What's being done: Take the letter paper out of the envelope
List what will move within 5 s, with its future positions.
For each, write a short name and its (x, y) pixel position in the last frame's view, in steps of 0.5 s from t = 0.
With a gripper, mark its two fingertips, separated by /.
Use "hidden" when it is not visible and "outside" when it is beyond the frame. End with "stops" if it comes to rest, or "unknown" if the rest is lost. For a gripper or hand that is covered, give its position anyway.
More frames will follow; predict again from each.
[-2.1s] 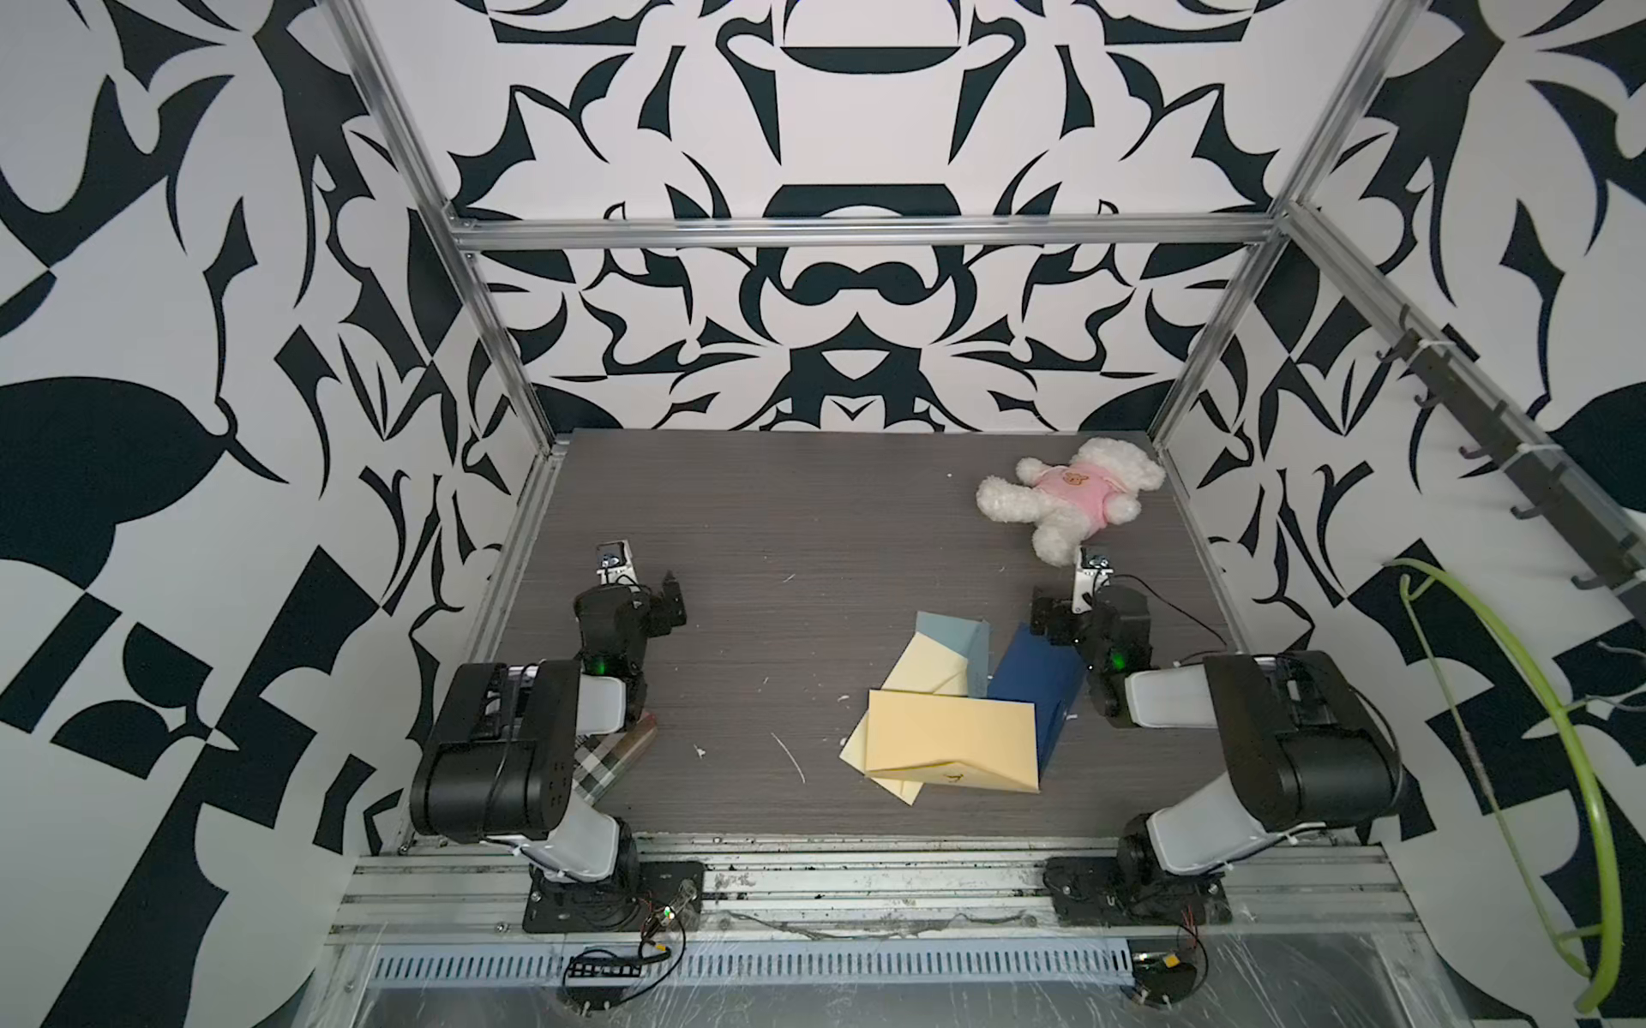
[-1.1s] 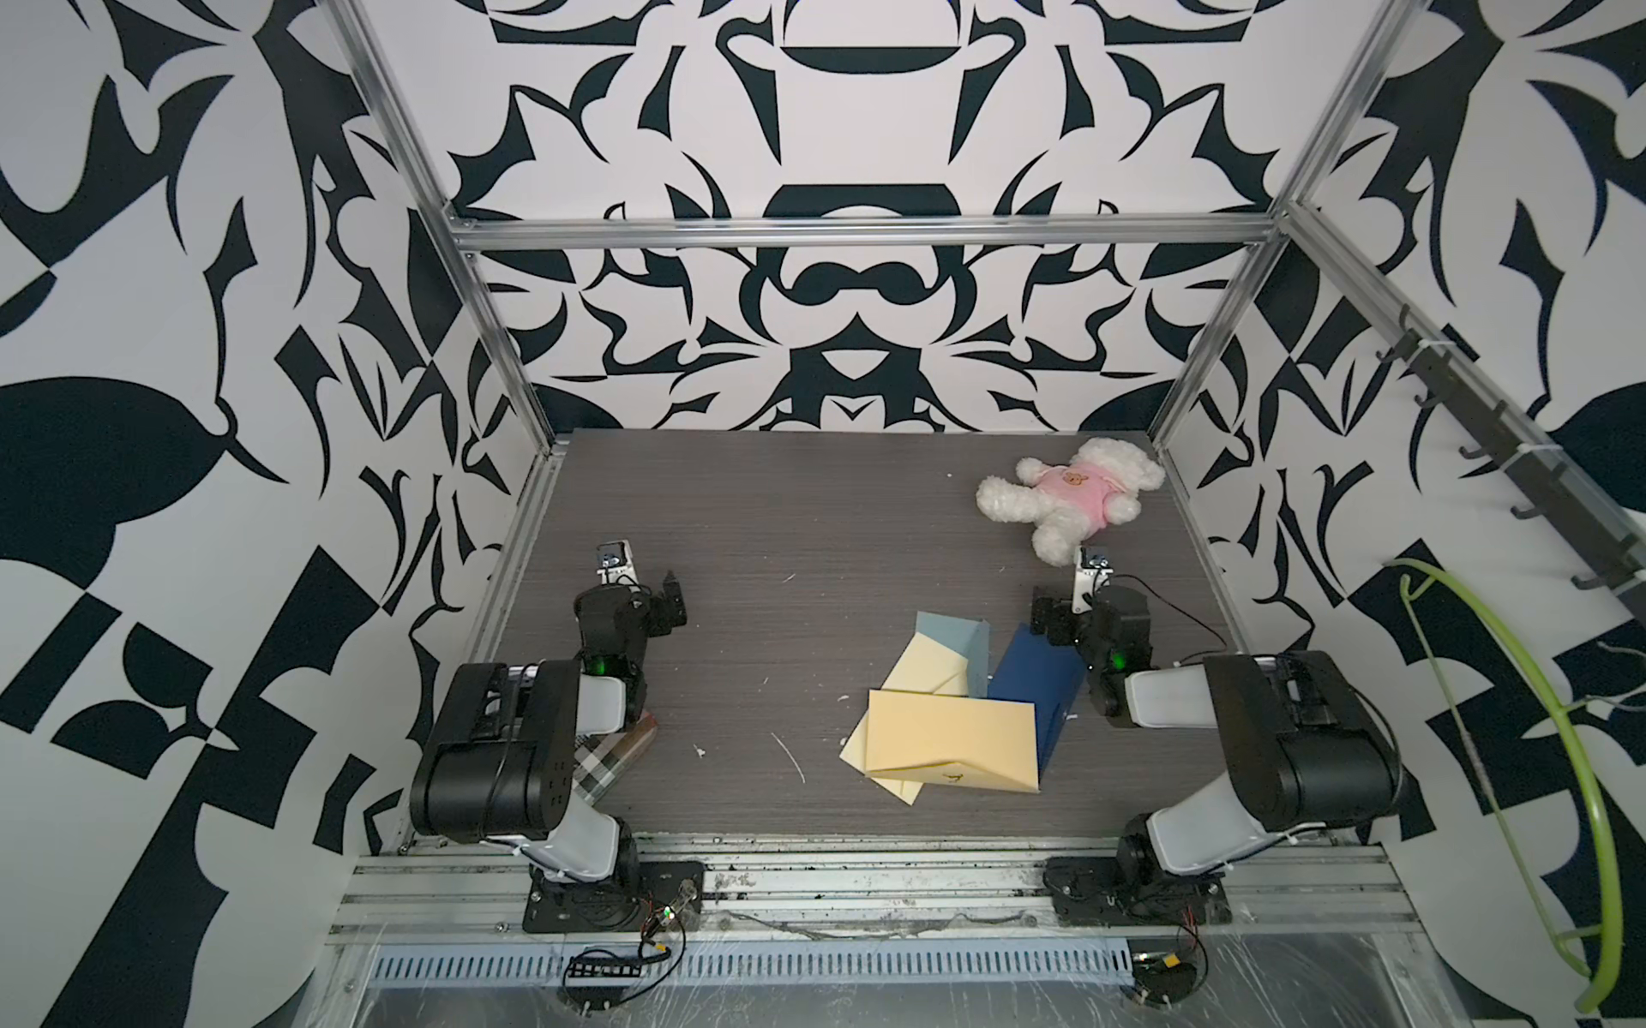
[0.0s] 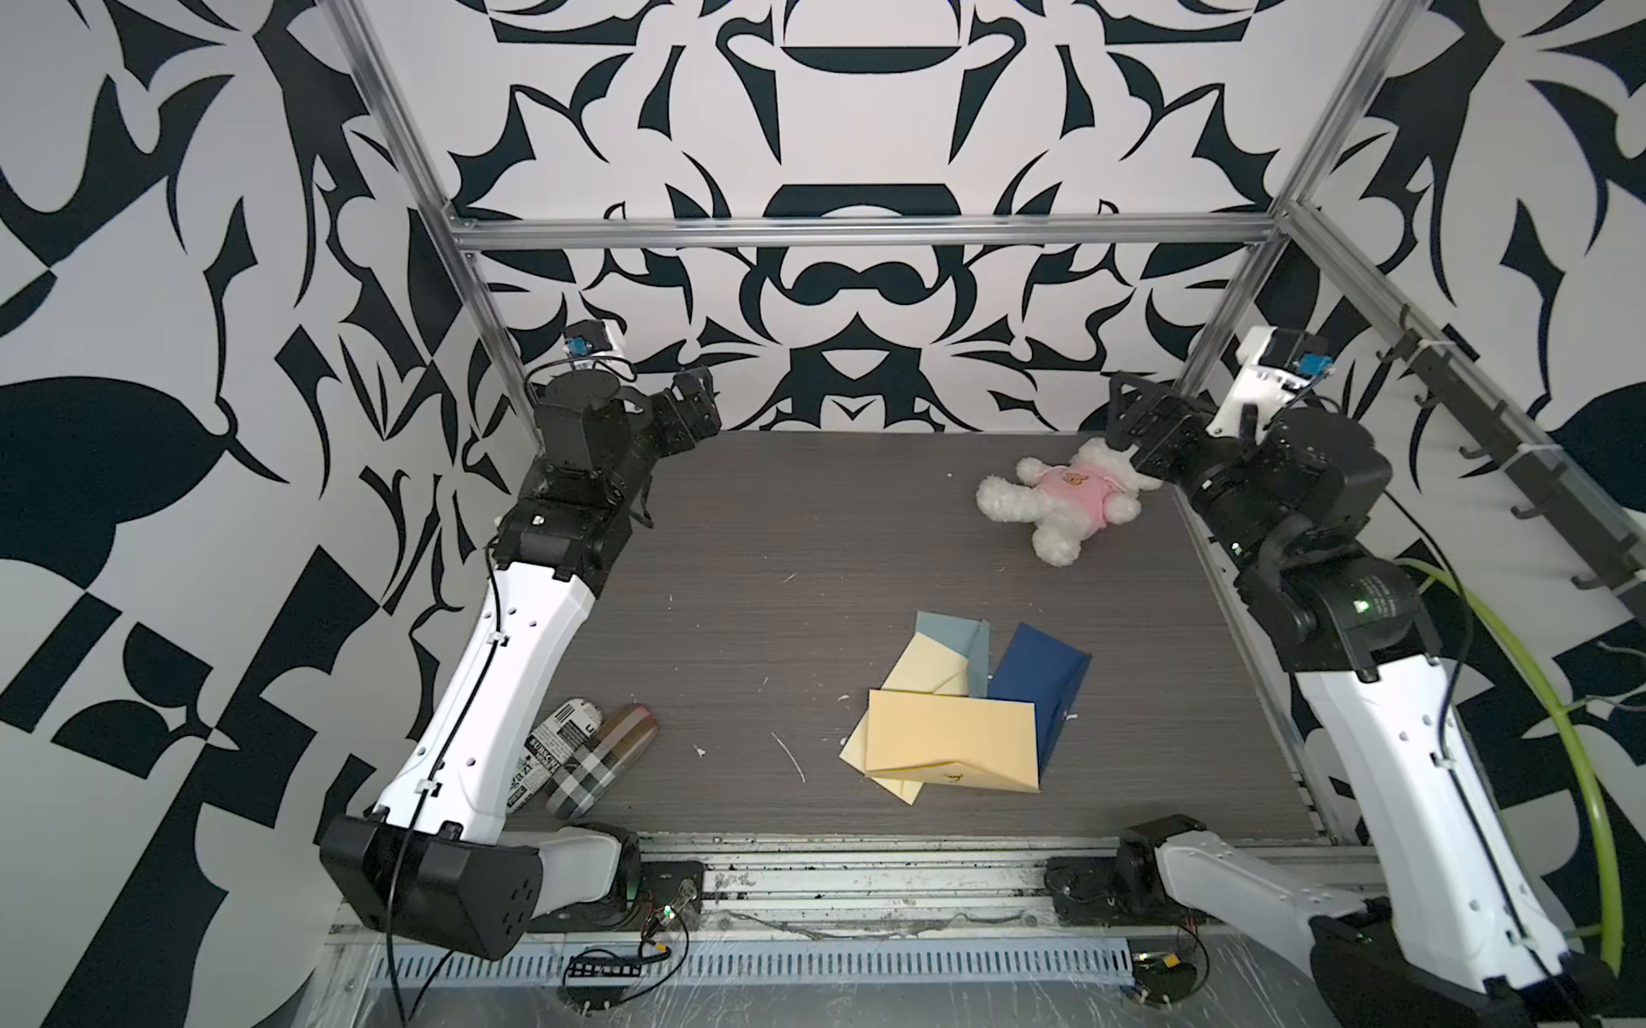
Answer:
tan envelope: (952, 740) (952, 740) (952, 740) (952, 740) (952, 740) (952, 740) (952, 741) (950, 744) (952, 738) (945, 664) (929, 551)
left gripper: (705, 368)/(687, 375) (823, 506)/(818, 514) (885, 658)/(877, 666) (882, 691)/(869, 699) (889, 698)/(873, 705) (890, 700)/(876, 707) (890, 702)/(877, 708) (885, 707)/(877, 713) (887, 700)/(882, 707) (884, 638)/(880, 646) (874, 545)/(871, 553)
right gripper: (1119, 375)/(1111, 396) (1057, 506)/(1049, 524) (1011, 586)/(1003, 609) (972, 622)/(962, 637) (972, 626)/(962, 642) (967, 635)/(958, 649) (961, 644)/(953, 657) (959, 649)/(952, 662) (967, 649)/(959, 663) (961, 607)/(961, 630) (941, 538)/(956, 576)

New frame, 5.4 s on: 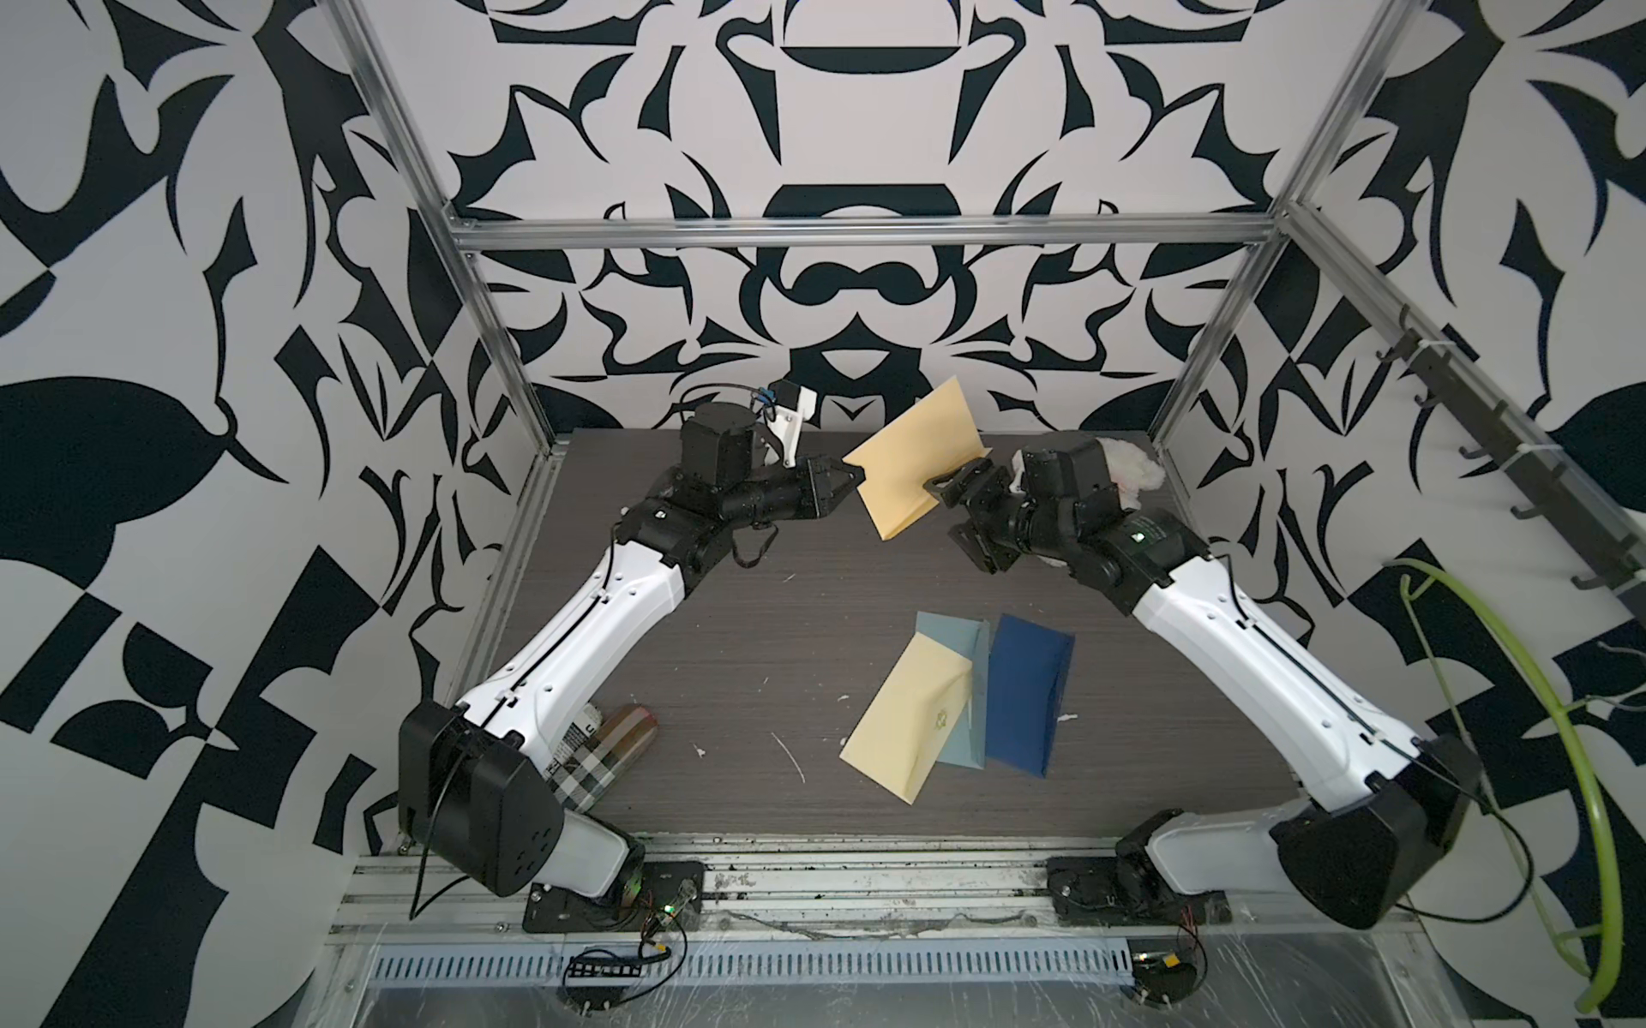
tan envelope: (916, 460) (910, 460) (909, 460) (924, 482) (910, 490) (890, 480) (886, 469) (882, 459) (881, 452) stops
right gripper: (926, 483)/(952, 532) (919, 490)/(939, 523) (925, 484)/(935, 501) (948, 483)/(950, 491) (941, 478)/(941, 486) stops

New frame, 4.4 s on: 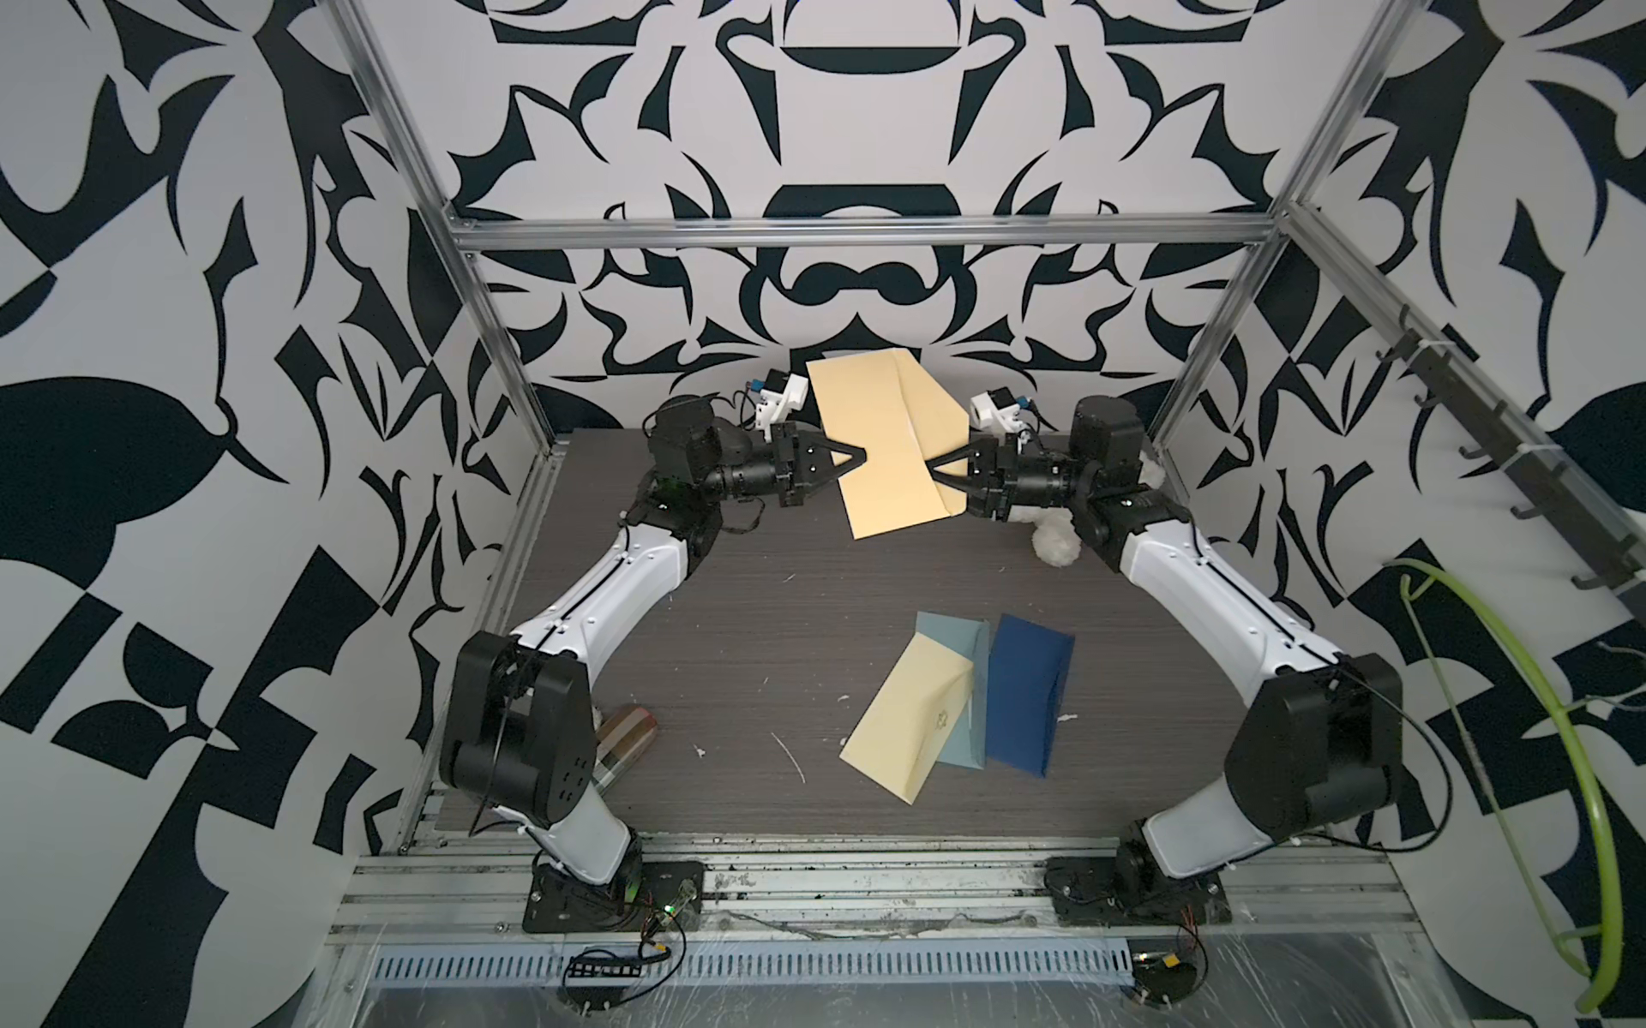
tan envelope: (887, 442) (887, 442) (902, 450) (933, 464) (943, 482) (896, 489) (882, 495) (884, 500) (874, 506) (863, 506) (857, 519)
left gripper: (867, 452)/(867, 460) (867, 450)/(867, 457) (868, 453)/(867, 464) (870, 452)/(867, 464) (887, 446)/(882, 457) (895, 453)/(888, 464) (884, 460)/(876, 470) (867, 453)/(861, 464) (864, 463)/(859, 474) (860, 469)/(855, 480) (851, 479)/(846, 487)
right gripper: (926, 460)/(931, 473) (926, 460)/(934, 475) (934, 468)/(940, 485) (954, 488)/(958, 504) (956, 517)/(959, 530) (911, 529)/(914, 541) (900, 536)/(902, 549) (902, 539)/(905, 552) (889, 549)/(892, 561) (877, 558)/(879, 569) (870, 568)/(873, 579)

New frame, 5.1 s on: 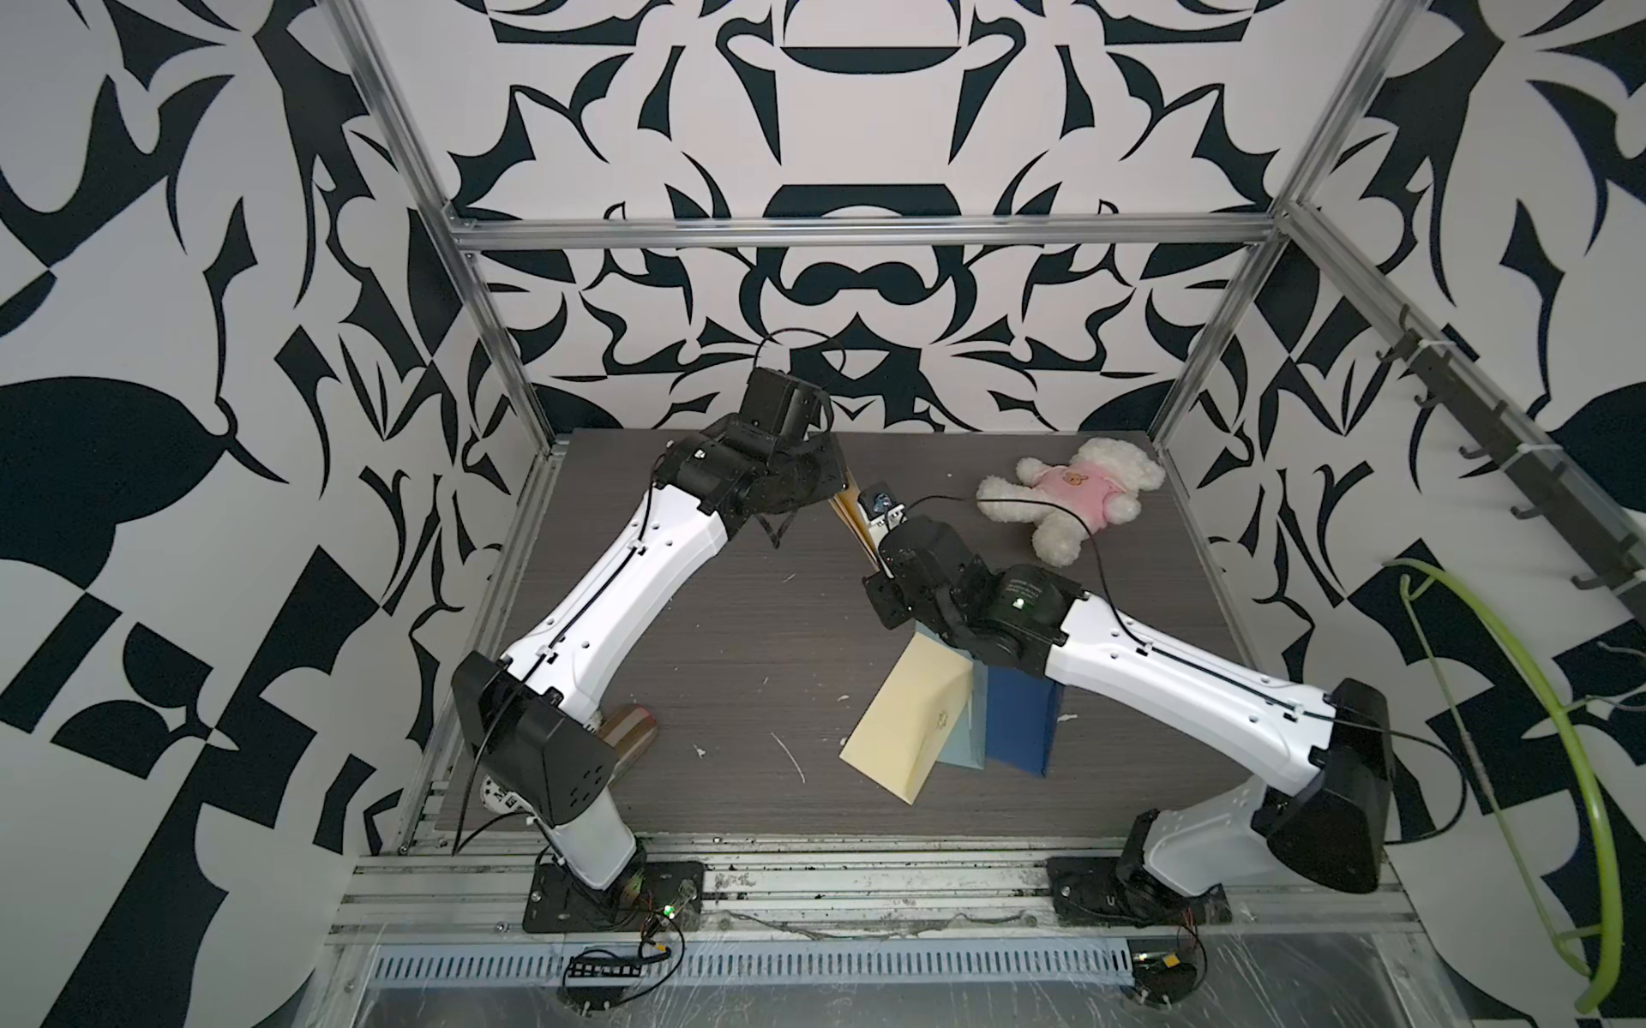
tan envelope: (856, 522) (846, 524) (841, 529) (836, 540) (832, 542) (826, 550) (828, 552) (838, 547) (851, 538) (921, 530) (1028, 523)
left gripper: (849, 481)/(844, 488) (838, 486)/(833, 493) (836, 496)/(828, 504) (833, 506)/(826, 514) (830, 511)/(822, 519) (826, 522)/(818, 527) (827, 520)/(820, 525) (836, 498)/(828, 503) (843, 468)/(837, 474) (835, 463)/(830, 468) (817, 475)/(812, 481)
right gripper: (869, 571)/(872, 581) (862, 573)/(864, 583) (856, 576)/(859, 586) (851, 576)/(854, 586) (844, 577)/(847, 588) (835, 584)/(837, 594) (832, 584)/(835, 595) (839, 576)/(841, 586) (857, 563)/(860, 574) (916, 556)/(918, 566) (997, 553)/(1000, 563)

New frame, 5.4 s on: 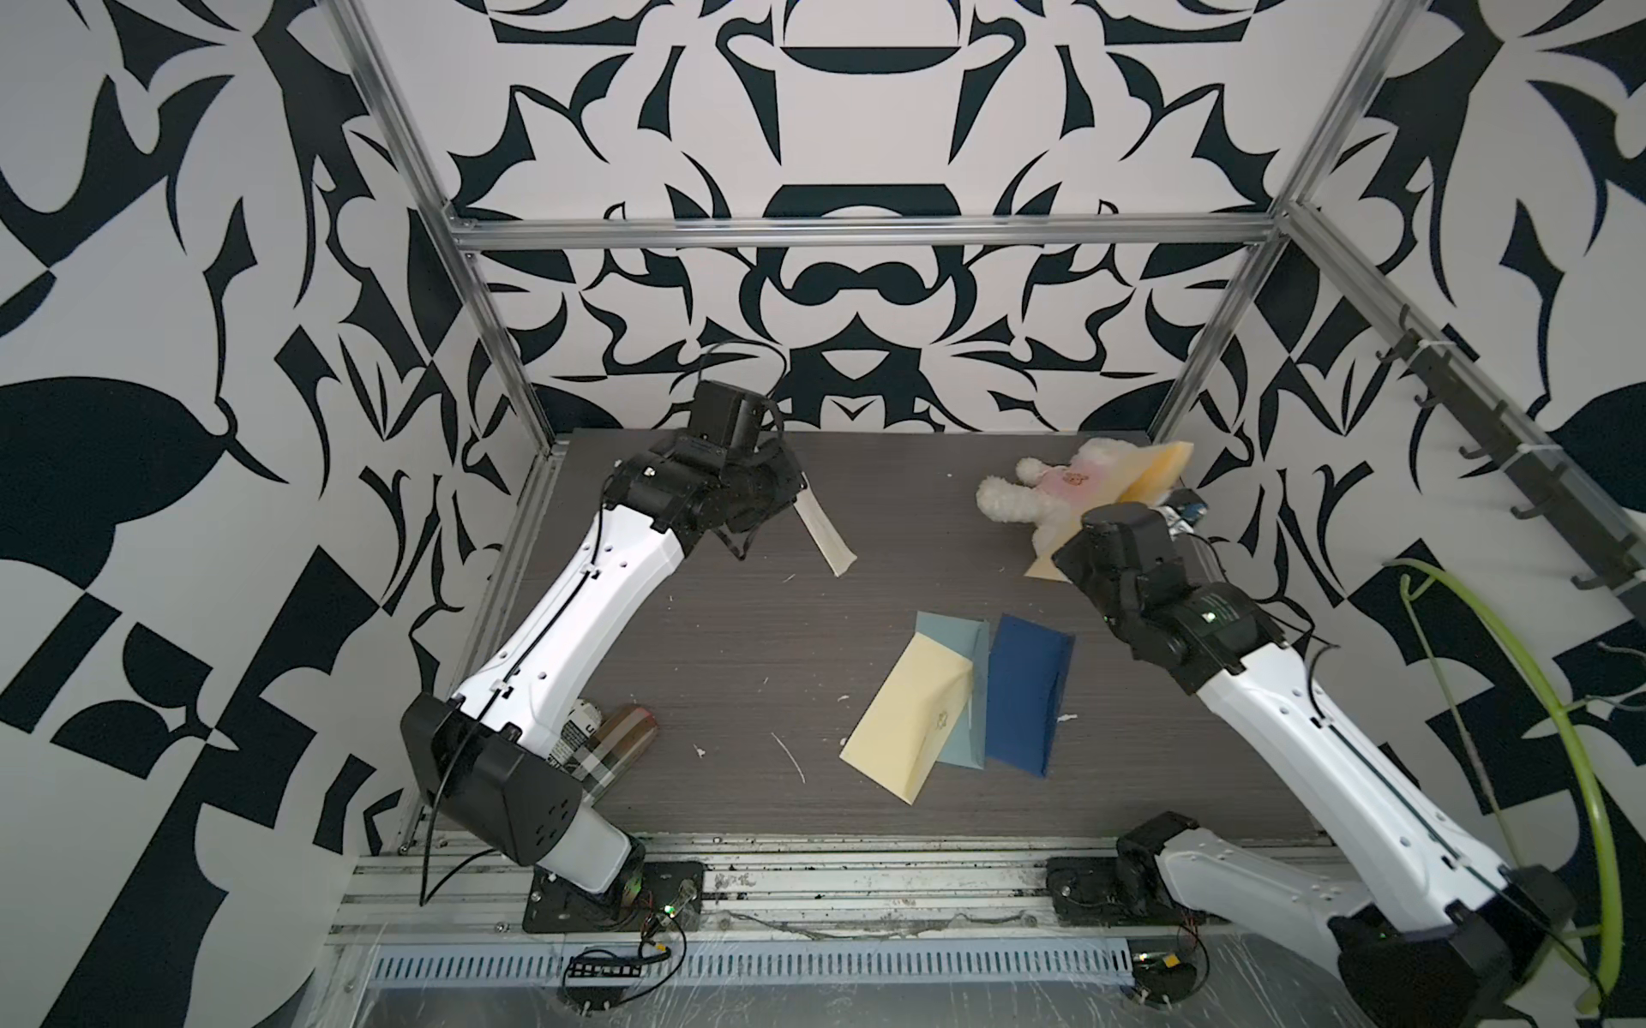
tan envelope: (1114, 517) (1122, 566) (1125, 597) (1123, 602) stops
folded white letter paper: (820, 527) (840, 540) (851, 545) (854, 540) (856, 535) (856, 530) (860, 527) (869, 509) (887, 504) (890, 499) (891, 489)
left gripper: (802, 486)/(797, 491) (820, 500)/(815, 505) (832, 507)/(827, 512) (834, 502)/(829, 507) (836, 495)/(831, 500) (836, 489)/(831, 494) (844, 484)/(839, 489) (849, 463)/(846, 468) (864, 457)/(862, 463) stops
right gripper: (1062, 550)/(1065, 560) (1098, 572)/(1099, 584) (1121, 591)/(1120, 604) (1124, 602)/(1120, 616) (1115, 607)/(1112, 622) (1119, 592)/(1121, 612) (1097, 564)/(1105, 586) (988, 499)/(1013, 537) (929, 499)/(952, 537) stops

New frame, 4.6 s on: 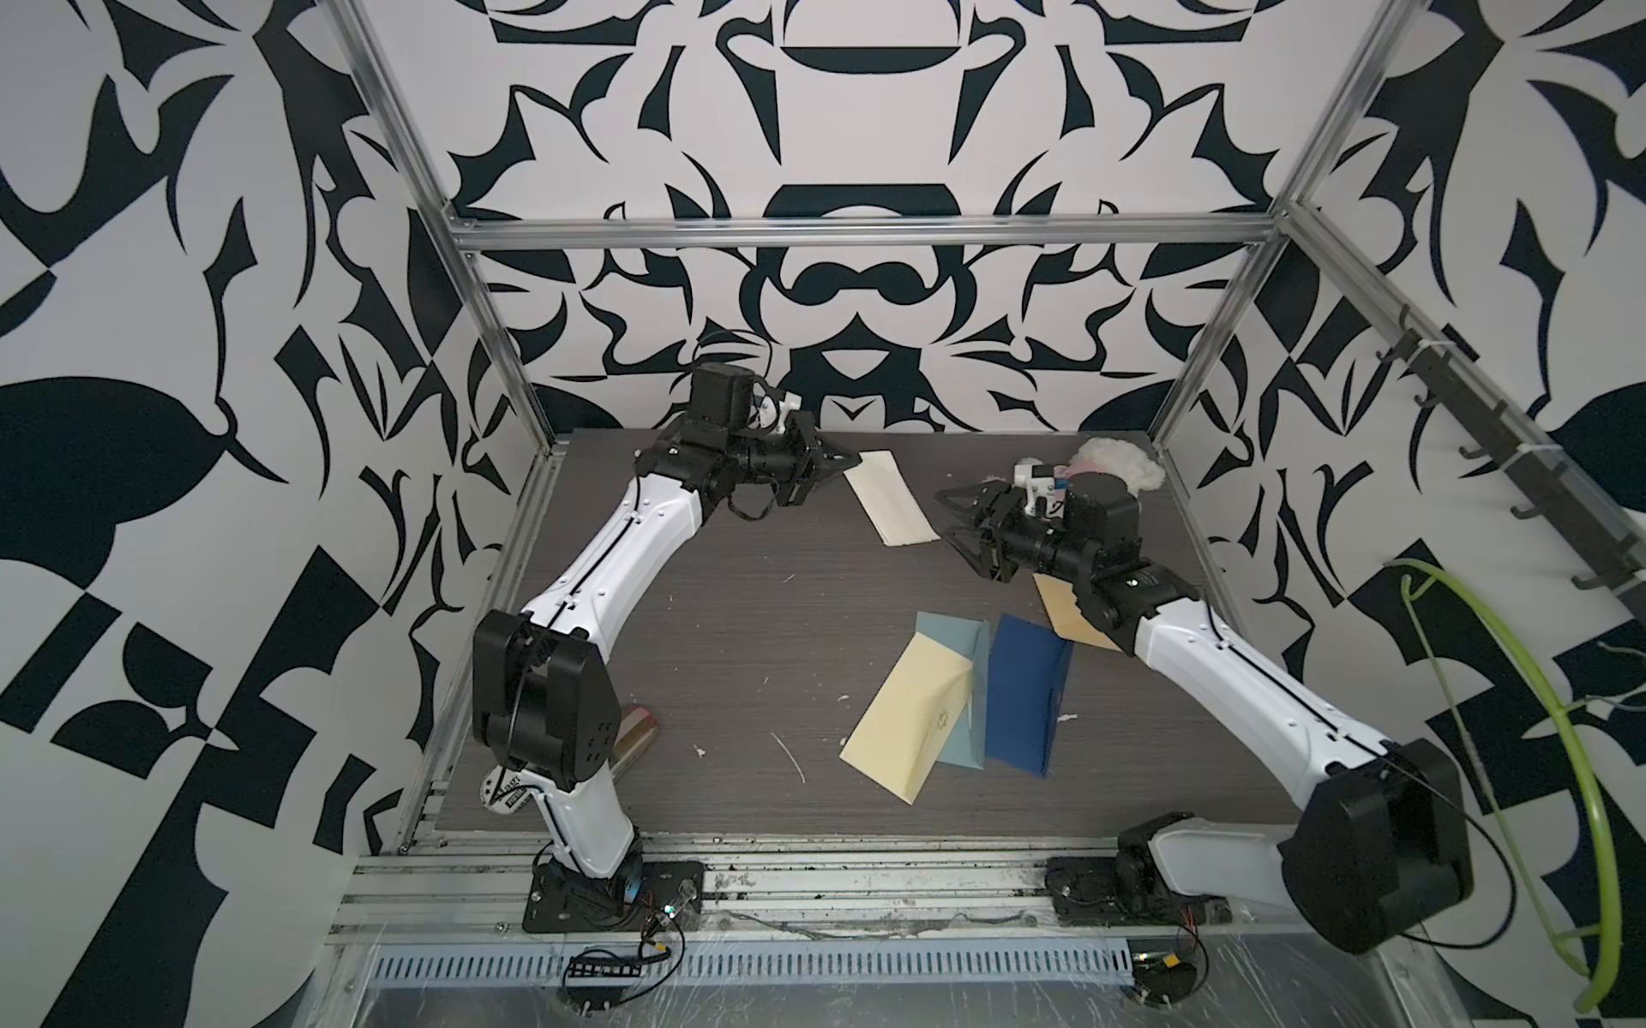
folded white letter paper: (890, 499) (892, 488) (894, 483) (895, 483) (895, 483) (895, 483) (903, 488) (908, 488) (909, 488) (915, 488) (941, 473)
right gripper: (939, 496)/(949, 537) (933, 487)/(945, 532) (934, 476)/(944, 519) (932, 469)/(934, 503) (939, 473)/(941, 511) (936, 473)/(941, 511) (944, 473)/(946, 517) (941, 473)/(943, 520) (925, 476)/(937, 522) (919, 484)/(928, 505) (936, 459)/(939, 468)

